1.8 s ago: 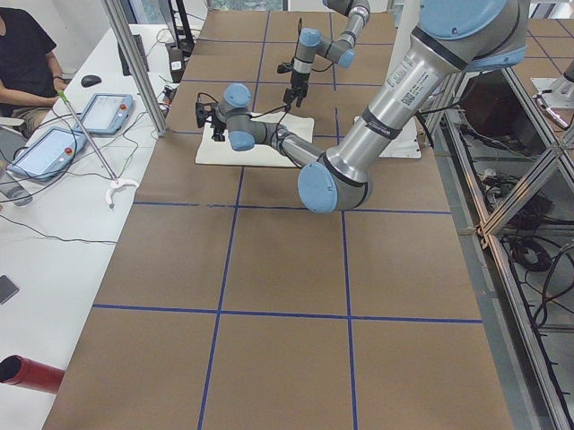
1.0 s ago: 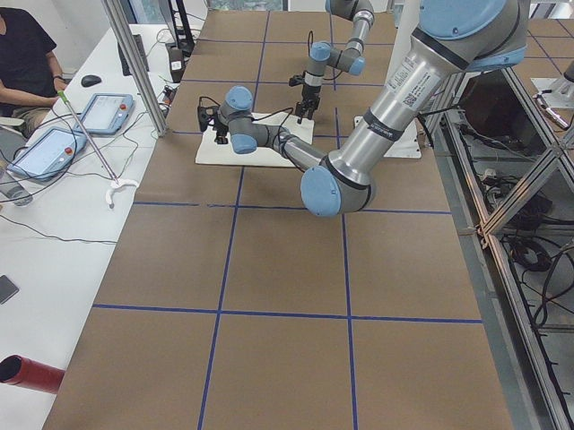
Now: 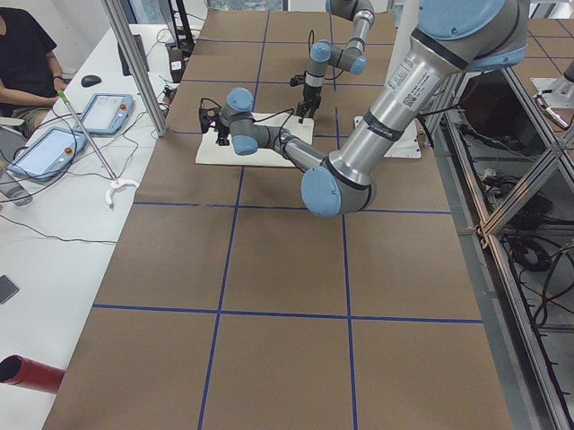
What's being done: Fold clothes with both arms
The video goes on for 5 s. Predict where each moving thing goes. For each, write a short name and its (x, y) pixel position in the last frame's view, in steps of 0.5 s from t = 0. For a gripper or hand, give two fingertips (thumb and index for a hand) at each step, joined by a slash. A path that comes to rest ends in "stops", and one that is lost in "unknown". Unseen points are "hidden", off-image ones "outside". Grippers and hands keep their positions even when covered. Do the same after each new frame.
cream cloth garment: (257, 140) (257, 140) (257, 140) (257, 139) (258, 139) (259, 138) (259, 137) (259, 137) (260, 137) (271, 136) (282, 135)
human hand on the left: (58, 99)/(62, 102) (44, 87)/(48, 92) (29, 75)/(34, 82) (30, 75)/(35, 81) (44, 84)/(50, 89) (57, 93)/(63, 97) stops
human hand on the right: (61, 90)/(65, 93) (68, 65)/(73, 69) (74, 40)/(80, 45) (73, 42)/(79, 47) (66, 67)/(71, 71) (59, 90)/(63, 94) (61, 89)/(64, 93) stops
robot's left gripper: (218, 143)/(217, 133) (219, 146)/(217, 135) (219, 147)/(217, 137) (242, 147)/(239, 136) (285, 152)/(281, 142) (312, 159)/(307, 150) (315, 163)/(309, 154) (316, 165)/(311, 158) (315, 161)/(314, 160) (323, 144)/(323, 143) (338, 126)/(337, 125)
robot's right gripper: (300, 124)/(310, 119) (302, 125)/(308, 121) (305, 123)/(305, 122) (306, 116)/(306, 116) (306, 114)/(307, 114) (306, 114)/(306, 114) (306, 113)/(306, 113) (306, 112)/(307, 112) (306, 112)/(307, 112) (311, 109)/(312, 109) (329, 101)/(330, 101)

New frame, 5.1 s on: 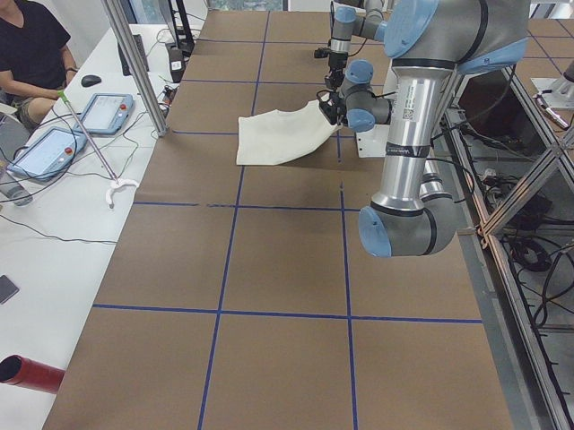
cream cloth garment: (283, 135) (281, 135) (278, 136) (273, 136) (269, 137) (266, 136) (263, 136) stops
human hand on the left: (59, 92)/(64, 96) (59, 92)/(64, 96) (59, 92)/(64, 96) (59, 92)/(64, 96) (59, 92)/(64, 96) outside outside outside (55, 74)/(59, 81) (58, 94)/(63, 98) (59, 94)/(63, 98)
robot's left gripper: (339, 124)/(338, 124) (331, 123)/(331, 122) (299, 123)/(298, 123) (268, 134)/(268, 133) (249, 145)/(249, 145) (237, 150)/(237, 150) (235, 150)/(234, 142) (252, 152)/(252, 152) (275, 151)/(275, 151) (281, 149)/(281, 149) (293, 147)/(293, 147)
robot's right gripper: (331, 99)/(331, 99) (320, 91)/(321, 91) (290, 95)/(291, 95) (269, 104)/(270, 104) (258, 112)/(259, 112) (251, 115)/(252, 115) (247, 113)/(248, 113) stops

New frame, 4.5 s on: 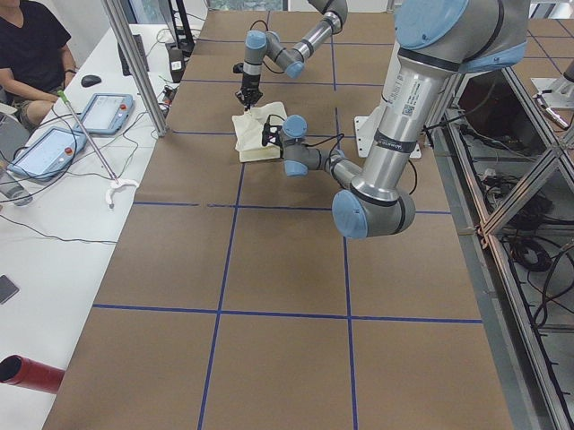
robot's left gripper: (281, 149)/(281, 149) (294, 147)/(294, 147) (307, 141)/(307, 141) (297, 134)/(297, 134) (284, 130)/(284, 130) (276, 133)/(276, 133) (270, 135)/(270, 135) (266, 137)/(266, 137) (259, 140)/(259, 140) (247, 157)/(247, 157) (229, 183)/(233, 177)
robot's right gripper: (247, 114)/(247, 113) (247, 114)/(247, 113) (246, 113)/(248, 113) (234, 102)/(249, 100) (238, 98)/(253, 95) (257, 117)/(265, 114) (259, 122)/(259, 121) (238, 118)/(238, 118) (223, 101)/(223, 101) (235, 72)/(235, 72) (255, 46)/(257, 42)

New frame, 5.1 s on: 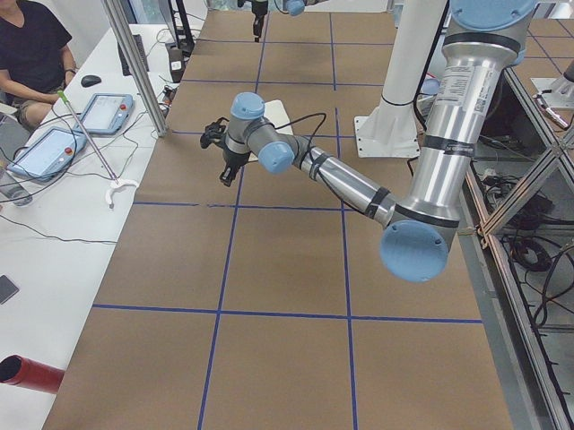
reacher tool with green handle: (95, 148) (95, 148) (95, 148) (95, 148) (95, 148) (95, 148) (95, 148) (94, 147) (93, 147) (92, 146) (120, 125)
human hand on the left: (59, 95)/(63, 99) (59, 95)/(63, 99) (59, 95)/(63, 99) (59, 95)/(63, 99) (59, 95)/(63, 99) (59, 95)/(63, 99) (59, 95)/(63, 99) (59, 93)/(62, 99) (59, 91)/(60, 100) (59, 89)/(58, 100) (77, 83)/(77, 93)
robot's left gripper: (226, 188)/(231, 181) (218, 228)/(231, 210) (219, 261)/(236, 235) (220, 281)/(237, 254) (237, 299)/(251, 270) (240, 301)/(253, 272) (239, 295)/(249, 265) (248, 293)/(258, 263) (257, 290)/(265, 260) (259, 298)/(266, 267) (257, 297)/(264, 267)
robot's right gripper: (258, 42)/(260, 38) (272, 28)/(274, 20) (282, 17)/(283, 10) (286, 15)/(288, 8) (287, 17)/(289, 9) (288, 19)/(289, 11) (283, 17)/(283, 10) stops

